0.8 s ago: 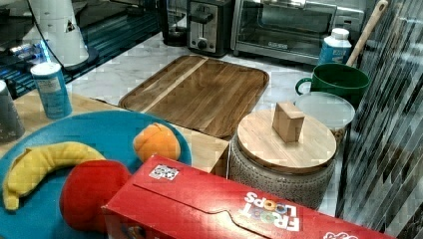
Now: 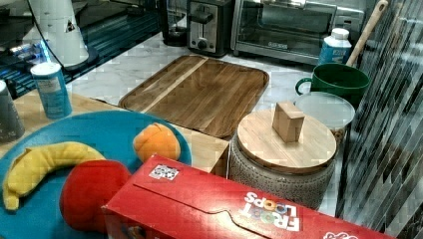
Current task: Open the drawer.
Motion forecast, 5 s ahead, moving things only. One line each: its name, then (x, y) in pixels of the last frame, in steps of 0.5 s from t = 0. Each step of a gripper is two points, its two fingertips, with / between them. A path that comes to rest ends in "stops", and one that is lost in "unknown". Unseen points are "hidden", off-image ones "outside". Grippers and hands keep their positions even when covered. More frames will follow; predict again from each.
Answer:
robot gripper: outside outside outside (157, 55)/(184, 47) (163, 64)/(186, 54) (164, 77)/(186, 66) (145, 101)/(171, 87) (143, 109)/(169, 95) (141, 116)/(167, 104) (140, 121)/(167, 109) (138, 123)/(168, 113)

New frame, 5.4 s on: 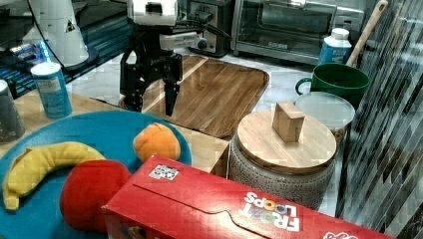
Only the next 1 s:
robot gripper: (136, 124)/(169, 116) (156, 110)/(184, 103) (176, 96)/(199, 90)

